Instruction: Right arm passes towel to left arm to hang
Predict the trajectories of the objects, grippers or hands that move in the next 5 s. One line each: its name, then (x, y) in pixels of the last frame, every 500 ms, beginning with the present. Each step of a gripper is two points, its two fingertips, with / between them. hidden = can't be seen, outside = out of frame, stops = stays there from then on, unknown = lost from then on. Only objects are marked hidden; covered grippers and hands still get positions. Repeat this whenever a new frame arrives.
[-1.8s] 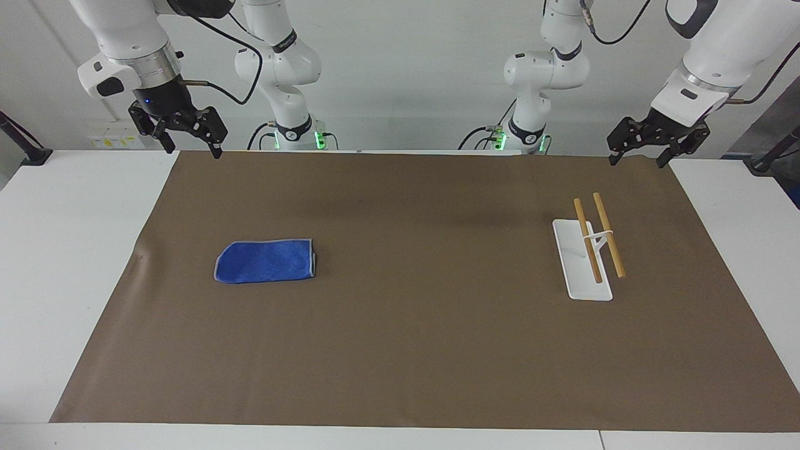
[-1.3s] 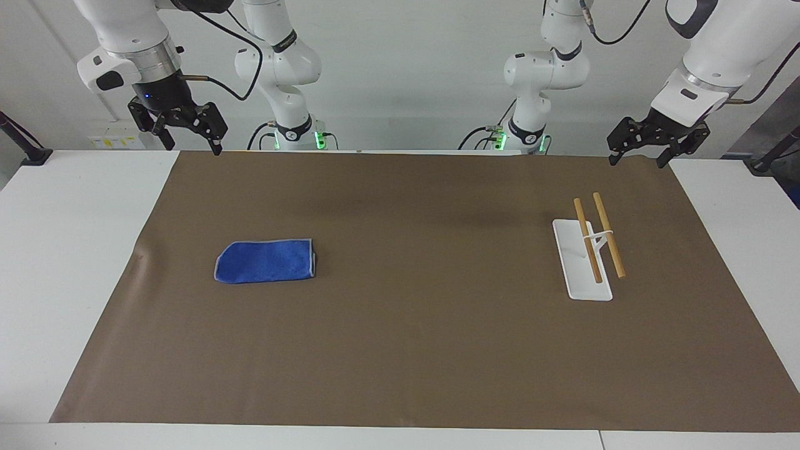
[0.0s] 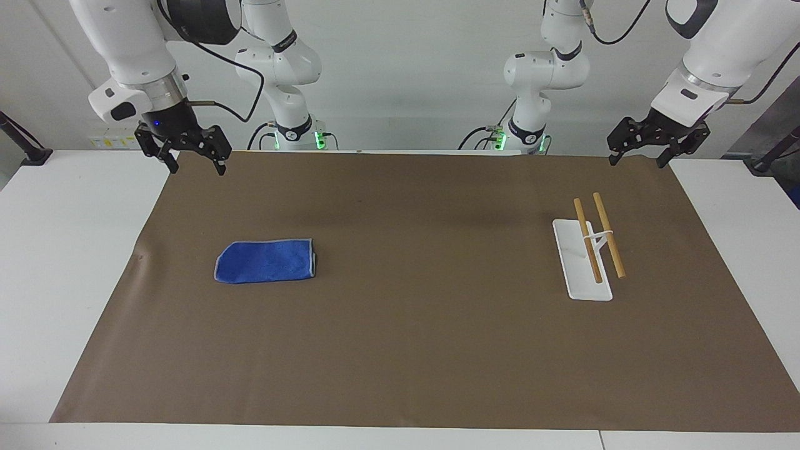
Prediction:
blue towel: (265, 261) (265, 261) (265, 261) (265, 261) (265, 261) (265, 261) (266, 261) (271, 260) (281, 252) (291, 240) (319, 240)
robot's left gripper: (615, 161)/(660, 163) (615, 161)/(660, 163) (615, 161)/(660, 163) (615, 161)/(660, 163) (615, 161)/(660, 163) (615, 161)/(660, 163) (615, 161)/(660, 163) (615, 161)/(660, 163) (615, 161)/(660, 163) (610, 161)/(655, 163) (597, 160)/(640, 162)
robot's right gripper: (176, 168)/(220, 170) (176, 227)/(217, 226) (189, 263)/(225, 260) (202, 269)/(236, 266) (215, 273)/(250, 269) (211, 276)/(245, 270) (214, 276)/(243, 271) (234, 275)/(236, 274) (247, 265)/(248, 265) (275, 235)/(276, 235) (323, 213)/(324, 213)

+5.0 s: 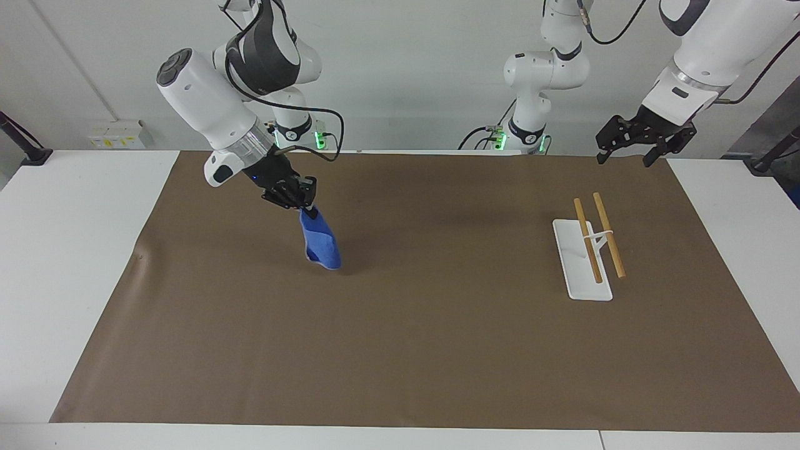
blue towel: (320, 240) (371, 218) (396, 199) (412, 182) (408, 180) (401, 177) (398, 173) (395, 168) (395, 164) (399, 169) (414, 186)
robot's left gripper: (596, 160)/(638, 162) (540, 194)/(570, 183) (482, 219)/(507, 200) (447, 222)/(466, 197) (431, 209)/(446, 181) (418, 202)/(430, 173) (408, 198)/(419, 168) (394, 190)/(404, 162) (399, 185)/(400, 181) (404, 186)/(405, 186) (415, 191)/(415, 190)
robot's right gripper: (325, 213)/(326, 213) (369, 192)/(370, 191) (401, 164)/(401, 164) (407, 158)/(408, 158) (394, 153)/(394, 152) (391, 146)/(391, 145) (390, 144)/(390, 143) (390, 143)/(390, 142) (390, 143)/(390, 142) (389, 147)/(389, 146) (387, 160)/(389, 147)

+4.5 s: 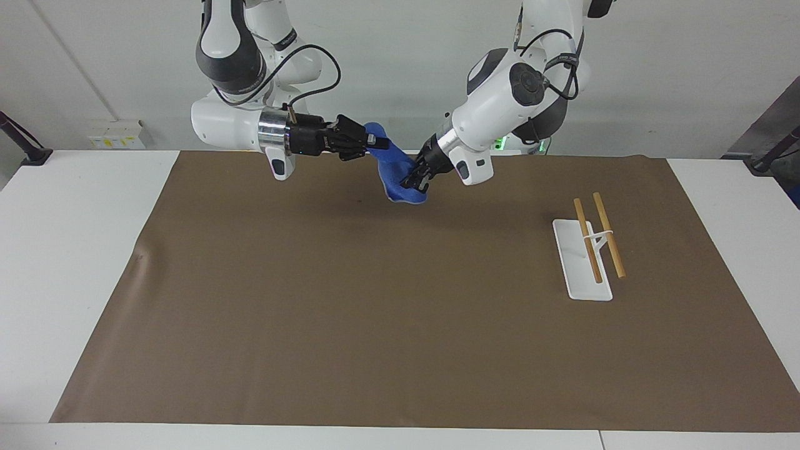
blue towel: (399, 169) (414, 187) (432, 204) (466, 212) (497, 211) (529, 223) (578, 233) (610, 238) (621, 239) (615, 240) (608, 241)
robot's left gripper: (405, 186)/(405, 186) (415, 191)/(416, 190) (435, 200)/(435, 199) (466, 210)/(466, 209) (507, 208)/(507, 207) (543, 226)/(543, 225) (591, 233)/(590, 233) (628, 235)/(627, 235) (646, 237)/(645, 237) (638, 239)/(637, 239) (628, 239)/(627, 239)
robot's right gripper: (389, 147)/(389, 146) (386, 160)/(388, 147) (333, 187)/(349, 167) (275, 208)/(305, 196) (223, 212)/(262, 209) (194, 177)/(236, 178) (153, 146)/(198, 150) stops

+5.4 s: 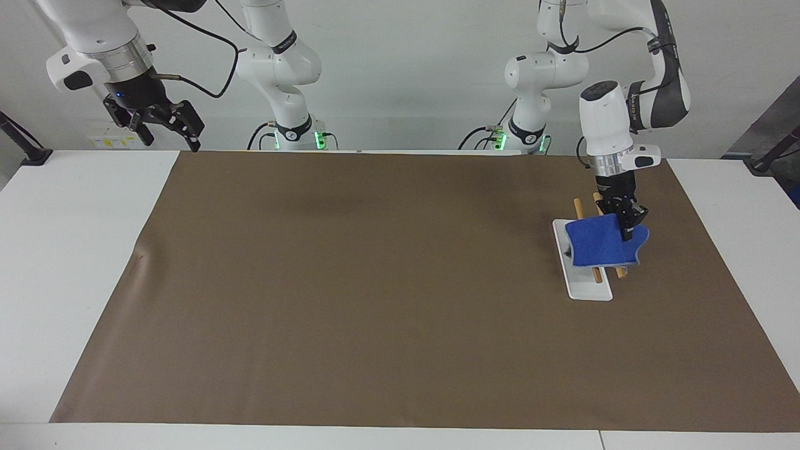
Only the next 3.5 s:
blue towel: (605, 241) (599, 246) (602, 254) (594, 257) stops
robot's left gripper: (632, 238)/(631, 238) (648, 239)/(627, 232) (650, 229)/(614, 219) (629, 221)/(597, 207) (603, 219)/(596, 197) (582, 209)/(608, 193) (590, 184)/(633, 183) (605, 164)/(651, 168)
robot's right gripper: (151, 142)/(194, 149) (153, 142)/(195, 150) (154, 142)/(196, 150) (156, 142)/(198, 150) (160, 142)/(202, 151) (162, 141)/(203, 150) (167, 143)/(210, 151) (169, 143)/(211, 151)

